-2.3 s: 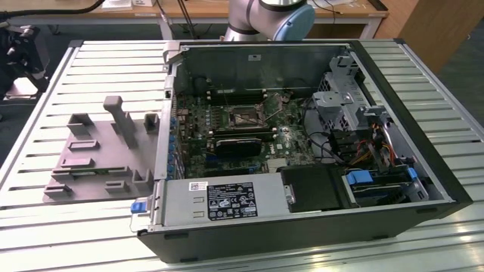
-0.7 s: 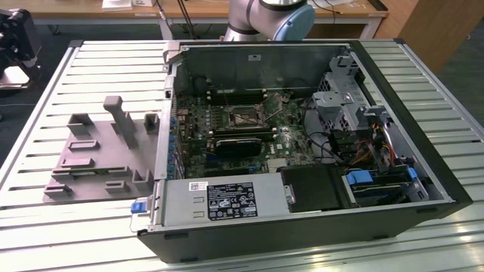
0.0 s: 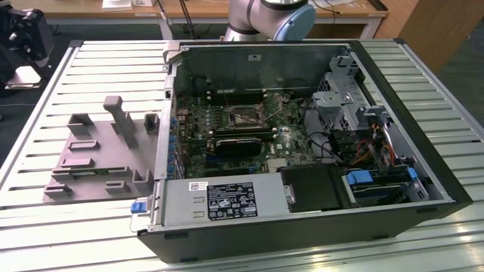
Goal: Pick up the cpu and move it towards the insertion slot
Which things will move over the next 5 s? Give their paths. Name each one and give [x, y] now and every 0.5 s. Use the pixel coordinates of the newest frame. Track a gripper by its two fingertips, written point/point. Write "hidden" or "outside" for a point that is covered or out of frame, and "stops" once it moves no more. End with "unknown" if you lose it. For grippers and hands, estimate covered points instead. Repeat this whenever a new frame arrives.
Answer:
silver square CPU: [23, 77] [32, 77] [39, 76] [47, 76] [54, 76] [62, 75] [69, 75] [76, 75] [82, 75] [87, 74] [93, 74]
black two-finger gripper: [5, 79]/[44, 77] [13, 79]/[53, 77] [21, 79]/[61, 76] [29, 79]/[68, 76] [38, 78]/[75, 76] [46, 78]/[83, 76] [53, 78]/[90, 76] [60, 78]/[96, 75] [66, 77]/[102, 75] [71, 77]/[107, 75] [77, 77]/[112, 75]

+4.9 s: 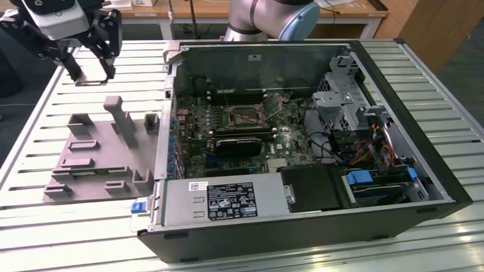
silver square CPU: [92, 74] [97, 74] [103, 74] [109, 74] [115, 74] [122, 73] [134, 73] [147, 73] [159, 72] [172, 71] [187, 71]
black two-finger gripper: [76, 77]/[110, 75] [82, 77]/[116, 75] [88, 76]/[122, 75] [94, 76]/[128, 75] [100, 76]/[134, 74] [107, 76]/[141, 74] [119, 76]/[152, 73] [132, 76]/[164, 73] [143, 75]/[175, 73] [156, 75]/[189, 73] [171, 74]/[203, 73]

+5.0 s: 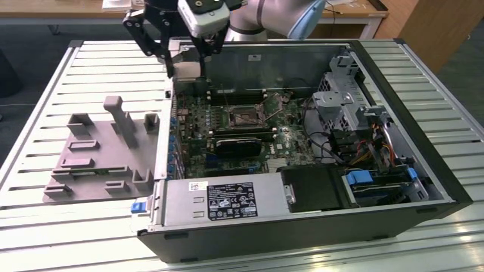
silver square CPU: [187, 71] [203, 71] [215, 70] [229, 70] [243, 70] [247, 68] [251, 66] [255, 64] [258, 63] stops
black two-finger gripper: [171, 74]/[203, 73] [188, 73]/[219, 72] [200, 73]/[232, 71] [213, 72]/[245, 71] [227, 72]/[259, 71] [232, 70]/[262, 69] [236, 68]/[266, 68] [241, 67]/[270, 66] [244, 65]/[272, 64] stops

